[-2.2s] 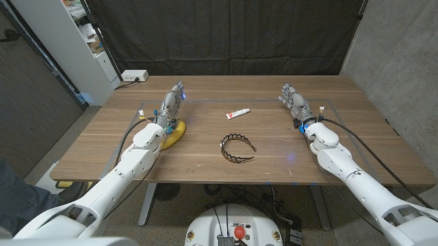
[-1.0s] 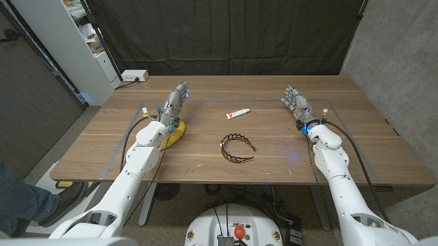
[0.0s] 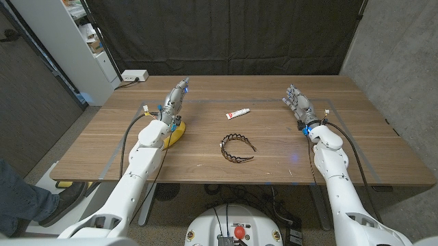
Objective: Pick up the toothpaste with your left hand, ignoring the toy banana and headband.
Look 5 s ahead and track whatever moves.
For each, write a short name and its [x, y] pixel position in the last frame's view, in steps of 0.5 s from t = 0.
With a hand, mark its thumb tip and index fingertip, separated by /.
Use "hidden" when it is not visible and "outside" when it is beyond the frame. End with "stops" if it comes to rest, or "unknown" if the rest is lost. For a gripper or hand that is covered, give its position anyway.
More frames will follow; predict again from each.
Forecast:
left hand: [187, 82]/[188, 78] [189, 80]/[188, 77] [193, 78]/[190, 76] [196, 78]/[192, 75] [199, 77]/[195, 73] [203, 77]/[198, 71] [206, 78]/[200, 71] [209, 79]/[202, 71] [213, 79]/[206, 70] [218, 81]/[209, 70] [222, 82]/[213, 70]

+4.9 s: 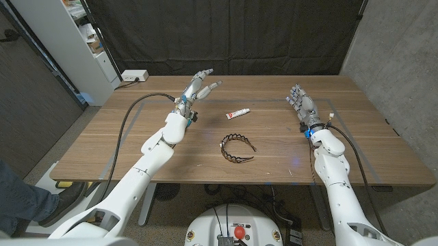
left hand: [221, 82]/[212, 70] [224, 84]/[215, 70] [227, 86]/[218, 70] [229, 89]/[221, 72] [231, 92]/[225, 75] [233, 95]/[227, 78] [235, 99]/[229, 83] [237, 104]/[232, 87] [237, 107]/[232, 90] stops

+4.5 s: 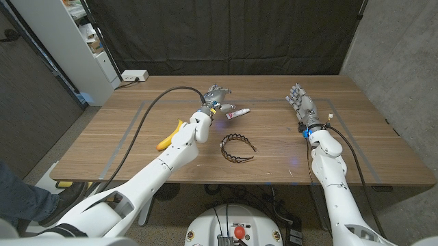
left hand: [236, 107]/[231, 92] [237, 107]/[232, 93] [239, 108]/[234, 95] [240, 110]/[236, 97] [240, 112]/[237, 101] [241, 113]/[238, 103] [241, 114]/[238, 105] [241, 115]/[238, 107] stops

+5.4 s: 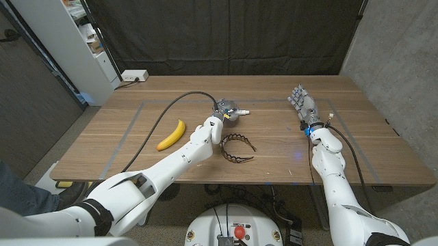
white toothpaste tube: [237, 113] [237, 113] [237, 112] [237, 112] [236, 111] [235, 109] [235, 107] [234, 106] [234, 104] [234, 101] [235, 98]
left hand: [237, 115]/[235, 110] [236, 115]/[235, 110] [236, 115]/[235, 110] [235, 115]/[235, 109] [234, 114]/[235, 108] [234, 112]/[235, 107] [233, 110]/[235, 105] [232, 109]/[234, 103] [232, 107]/[234, 101] [232, 104]/[235, 98] [233, 101]/[235, 95]

